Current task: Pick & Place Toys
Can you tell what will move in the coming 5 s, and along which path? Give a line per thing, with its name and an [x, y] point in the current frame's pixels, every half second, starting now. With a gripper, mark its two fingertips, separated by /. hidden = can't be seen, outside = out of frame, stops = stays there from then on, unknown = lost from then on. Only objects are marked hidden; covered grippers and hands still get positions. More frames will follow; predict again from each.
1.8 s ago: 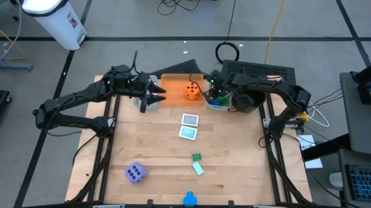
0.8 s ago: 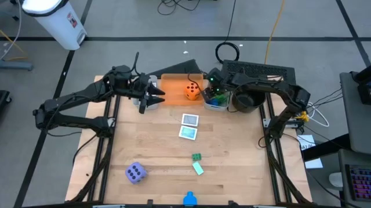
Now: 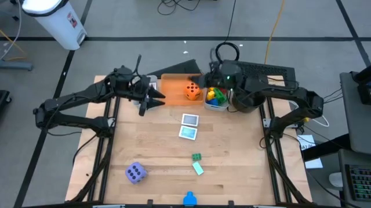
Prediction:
robot's left gripper: [166, 97]/[165, 103] [164, 115]/[162, 121] [166, 126]/[164, 132] [163, 138]/[163, 145] [167, 141]/[167, 148] [167, 126]/[168, 133] stops
robot's right gripper: [189, 76]/[192, 76] [181, 121]/[183, 117] [186, 160]/[189, 153] [184, 150]/[187, 143] [183, 142]/[185, 134] [187, 136]/[190, 125] [187, 139]/[191, 127] [187, 139]/[191, 127] [188, 139]/[191, 127] [189, 134]/[193, 123] [187, 143]/[190, 132]

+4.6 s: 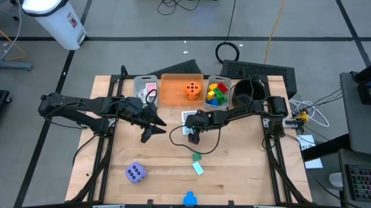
light blue card box: [191, 128] [188, 136] [188, 136] [188, 136] [188, 136] [187, 134] [186, 131] [186, 117] [189, 112] stops
robot's left gripper: [167, 126]/[167, 132] [167, 125]/[167, 132] [167, 125]/[167, 132] [167, 125]/[167, 132] [167, 125]/[167, 131] [167, 123]/[167, 130] [168, 119]/[169, 125] [170, 104]/[173, 105] [184, 105]/[186, 106] [182, 108]/[185, 109] [185, 106]/[188, 107]
robot's right gripper: [189, 136]/[193, 124] [187, 143]/[190, 132] [187, 140]/[189, 128] [188, 142]/[189, 129] [190, 143]/[191, 131] [191, 142]/[192, 131] [189, 139]/[191, 129] [186, 125]/[189, 114] [189, 118]/[193, 107] stops

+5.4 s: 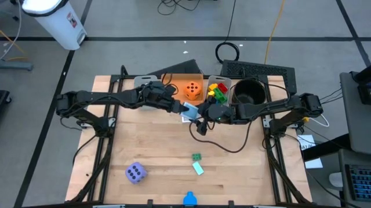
light blue card box: [190, 112] [186, 108] [170, 99] [159, 91] [148, 84] [145, 84] [148, 90] [149, 96] stops
robot's left gripper: [187, 109]/[189, 109] [185, 107]/[186, 108] [164, 95]/[165, 97] [146, 82]/[148, 83] [144, 73]/[145, 75] [146, 86]/[147, 88] [148, 92]/[149, 93] [143, 87]/[147, 92] [154, 73]/[158, 77] [165, 63]/[167, 67] [167, 80]/[169, 85]
robot's right gripper: [189, 119]/[194, 107] [190, 115]/[196, 103] [198, 101]/[205, 91] [195, 103]/[202, 94] [193, 106]/[201, 97] [198, 111]/[204, 101] stops

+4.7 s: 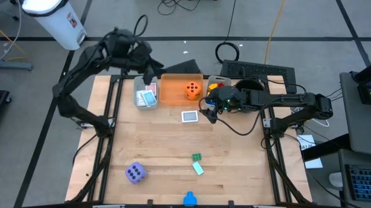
robot's left gripper: [164, 67]/[167, 72] [172, 91]/[175, 96] [179, 113]/[182, 119] [171, 115]/[172, 121] [144, 109]/[144, 115] [143, 119]/[143, 124] [151, 118]/[152, 123] [158, 112]/[160, 116] [164, 114]/[165, 118] stops
robot's right gripper: [199, 110]/[205, 99] [199, 110]/[205, 99] [199, 110]/[205, 99] [199, 110]/[205, 99] [199, 110]/[205, 99] [199, 110]/[205, 99] [199, 110]/[205, 99] [192, 102]/[197, 92] [189, 94]/[193, 84] [189, 102]/[191, 93] [189, 138]/[192, 126]

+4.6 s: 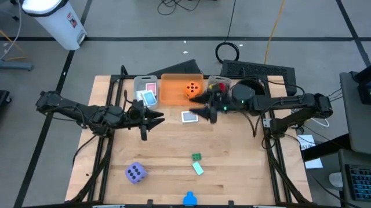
small green building block: [197, 157] [197, 157] [197, 157] [197, 157] [197, 157] [197, 157] [198, 144] [203, 112] [207, 81] [212, 75] [217, 86]
robot's right gripper: [189, 108]/[189, 99] [190, 144]/[192, 131] [194, 159]/[193, 146] [199, 161]/[197, 148] [197, 160]/[195, 146] [197, 158]/[196, 149] [196, 154]/[195, 149] [194, 112]/[196, 106] [208, 72]/[212, 68] [212, 79]/[215, 75] [219, 84]/[222, 81]

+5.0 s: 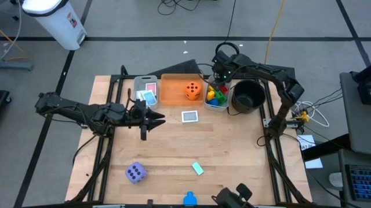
robot's left gripper: [166, 116]/[166, 121] [166, 116]/[166, 121] [166, 117]/[166, 121] [166, 116]/[166, 121] [166, 115]/[166, 119] [166, 123]/[165, 127] [165, 127]/[165, 131] [162, 136]/[162, 140] [160, 138]/[159, 142] [160, 137]/[159, 140] [166, 143]/[167, 147]
robot's right gripper: [219, 84]/[222, 81] [219, 88]/[222, 85] [218, 89]/[223, 84] [215, 80]/[221, 75] [200, 56]/[203, 54] [183, 111]/[183, 104] [190, 152]/[192, 143] [193, 168]/[197, 160] [196, 168]/[201, 162] stops

